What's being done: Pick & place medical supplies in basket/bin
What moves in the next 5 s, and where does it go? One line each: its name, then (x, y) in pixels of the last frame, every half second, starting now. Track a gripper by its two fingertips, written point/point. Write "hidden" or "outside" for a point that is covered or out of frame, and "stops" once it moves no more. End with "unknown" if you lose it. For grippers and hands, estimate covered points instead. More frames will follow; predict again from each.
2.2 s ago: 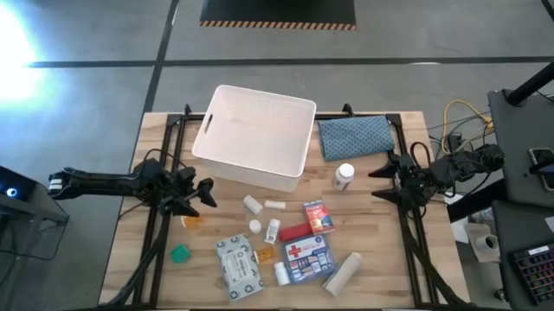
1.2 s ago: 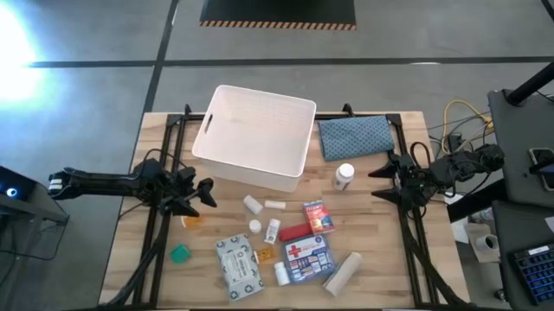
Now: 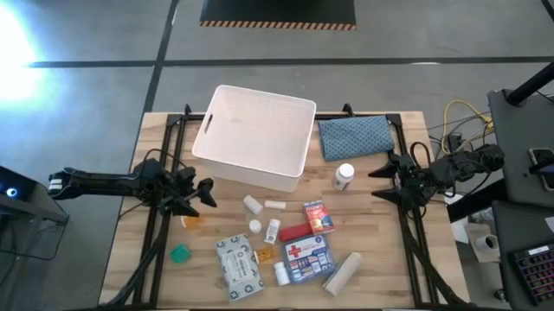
robot's left gripper: (217, 207)/(202, 215) (217, 207)/(202, 215) (217, 207)/(202, 215) (217, 207)/(202, 215) (217, 206)/(203, 215) (218, 205)/(204, 214) (218, 205)/(204, 214) (218, 205)/(204, 214) (227, 174)/(220, 174) (214, 205)/(218, 209) (198, 197)/(205, 210)

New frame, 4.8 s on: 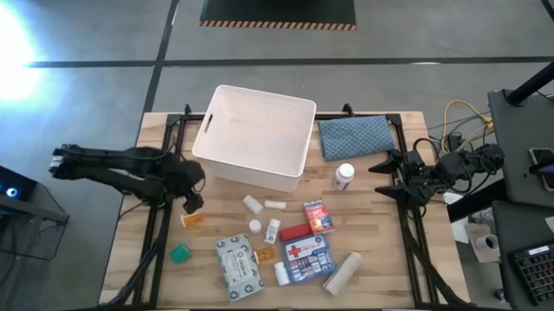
orange pill bottle: (191, 220) (191, 220) hidden (191, 220) (191, 221) (191, 221) (208, 210) (231, 136) (241, 124) (249, 134) (253, 138)
robot's left gripper: (197, 195)/(204, 206) (190, 205)/(196, 220) (193, 213)/(197, 230) (188, 216)/(193, 232) (190, 217)/(195, 232) (191, 219)/(196, 231) (212, 212)/(215, 221) (231, 112)/(237, 119) (228, 110)/(239, 119) (203, 181)/(211, 194) (200, 238)/(207, 250)
robot's right gripper: (374, 189)/(368, 171) (374, 189)/(368, 171) (374, 189)/(368, 171) (374, 189)/(368, 171) (372, 191)/(367, 173) (372, 191)/(367, 174) (371, 184)/(368, 167) (371, 181)/(369, 163) (369, 183)/(367, 165) (362, 187)/(361, 169) (361, 188)/(360, 170)

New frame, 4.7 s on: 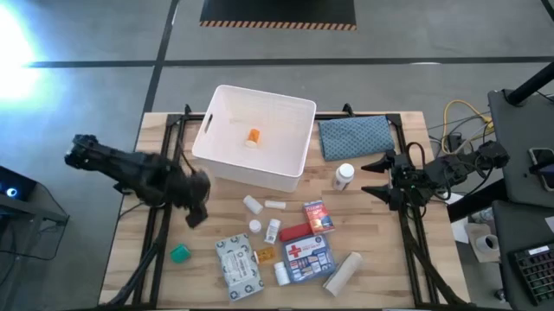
large white-capped bottle: (344, 176) (344, 176) (344, 176) (344, 176) (344, 176) (344, 176) (344, 176) (343, 176) (342, 176) (331, 156) (319, 135)
robot's left gripper: (198, 204)/(206, 218) (194, 244)/(203, 256) (208, 236)/(218, 246) (215, 221)/(226, 229) (216, 216)/(226, 224) (217, 208)/(228, 217) stops
robot's right gripper: (361, 187)/(361, 169) (360, 188)/(360, 170) (352, 184)/(354, 169) (355, 175)/(350, 163) (351, 170)/(351, 157) (358, 185)/(372, 172) (349, 182)/(362, 170) (341, 183)/(352, 169) (335, 184)/(345, 170) (335, 180)/(343, 169) (327, 142)/(334, 130)

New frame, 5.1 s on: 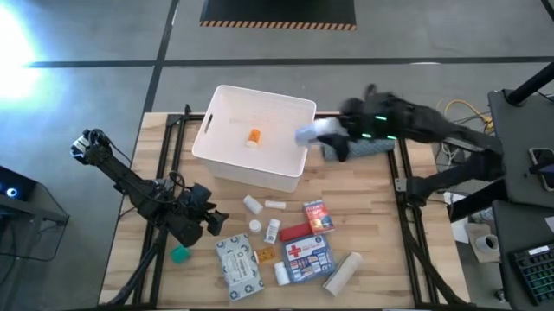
orange pill bottle: (254, 138) (254, 138) (254, 138) (254, 138) (254, 138) (254, 138) (254, 138) (253, 136) (250, 131) stops
large white-capped bottle: (317, 131) (305, 137) (292, 142) stops
small green container: (180, 253) (180, 253) (180, 253) hidden hidden hidden hidden (234, 113) (250, 129) (260, 138) (260, 138)
robot's left gripper: (218, 208)/(229, 216) (215, 218)/(226, 227) (178, 247)/(190, 259) (177, 250)/(188, 263) (176, 252)/(186, 265) (193, 249)/(198, 255) (222, 136)/(228, 143) (233, 110)/(243, 118) (229, 150)/(237, 161) (229, 180)/(236, 192) (231, 180)/(238, 193)
robot's right gripper: (315, 136)/(322, 124) (283, 139)/(292, 117) (290, 137)/(299, 115) (288, 144)/(296, 123) (287, 144)/(295, 123) (294, 132)/(304, 111) (314, 119)/(327, 99) (314, 141)/(325, 121) (331, 193)/(339, 176) (330, 217)/(343, 217) (327, 219)/(339, 225)

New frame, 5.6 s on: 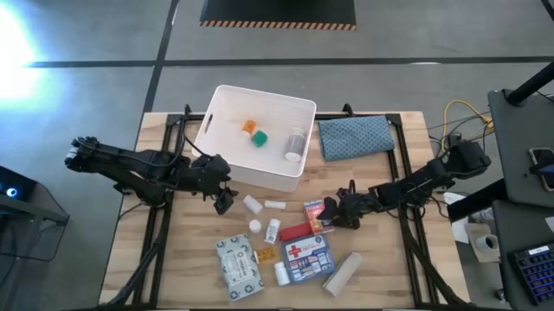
red and blue bandage box: (319, 216) (312, 201) (297, 159) (273, 136) (256, 158) stops
small white bottle: (253, 205) (253, 205) (253, 205) (253, 205) (253, 205) (253, 205) (253, 205) (251, 200) (245, 187) (251, 155) (260, 129)
robot's left gripper: (232, 180)/(239, 192) (232, 180)/(239, 192) (233, 180)/(240, 192) (225, 187)/(233, 199) (214, 212)/(224, 219) (235, 202)/(236, 217) (251, 197)/(247, 211) (259, 203)/(253, 215) (242, 200)/(241, 209) (242, 118)/(247, 129) (246, 117)/(251, 135)
robot's right gripper: (316, 219)/(325, 224) (313, 209)/(314, 209) (317, 148)/(317, 148) (284, 126)/(290, 122) (291, 139)/(301, 122) (322, 169)/(329, 151) (330, 170)/(340, 155) (329, 170)/(339, 155) (346, 200)/(354, 184) (358, 239)/(360, 222) (364, 274)/(354, 254)

